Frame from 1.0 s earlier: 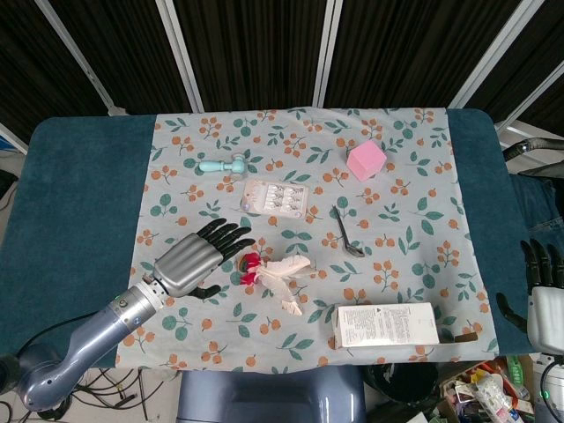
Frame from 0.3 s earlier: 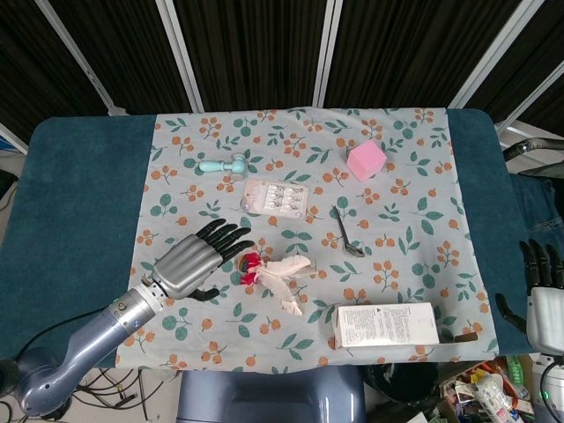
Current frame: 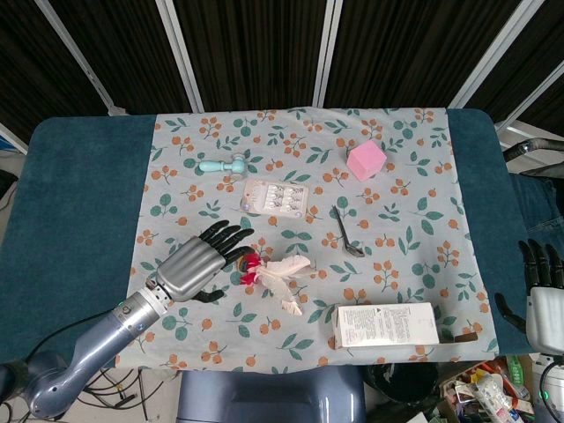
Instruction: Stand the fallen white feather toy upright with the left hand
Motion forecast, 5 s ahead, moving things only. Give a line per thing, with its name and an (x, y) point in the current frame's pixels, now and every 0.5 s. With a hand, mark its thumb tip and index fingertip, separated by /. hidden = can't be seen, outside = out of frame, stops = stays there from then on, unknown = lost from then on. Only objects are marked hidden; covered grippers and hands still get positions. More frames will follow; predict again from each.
white feather shuttlecock with red base: (274, 277) (274, 277) (274, 277) (274, 277) (274, 277) (274, 277) (273, 276) (271, 274) (267, 273) (248, 271) (226, 269)
left robot hand: (224, 293)/(255, 250) (236, 305)/(267, 271) (261, 304)/(279, 285) (273, 302)/(285, 288) (283, 303)/(291, 293) (288, 299)/(292, 295) (286, 297)/(289, 294) (280, 288)/(282, 285) (265, 273)/(267, 270) (241, 258)/(243, 255) (220, 249)/(223, 245)

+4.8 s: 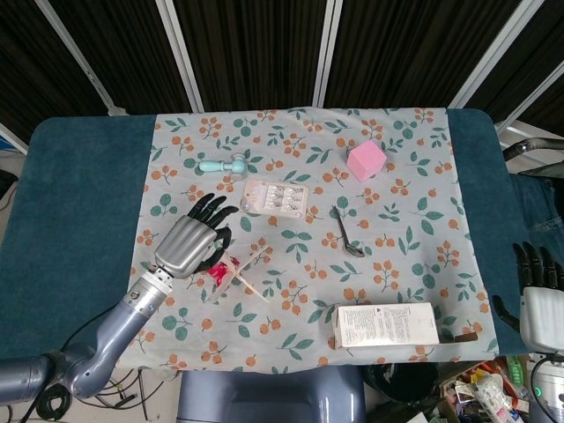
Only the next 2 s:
white feather shuttlecock with red base: (229, 271) (222, 266) (218, 262) stops
left robot hand: (223, 250)/(225, 248) (217, 247)/(220, 241) (209, 240)/(221, 208) (155, 236)/(169, 183) (98, 249)/(106, 194)

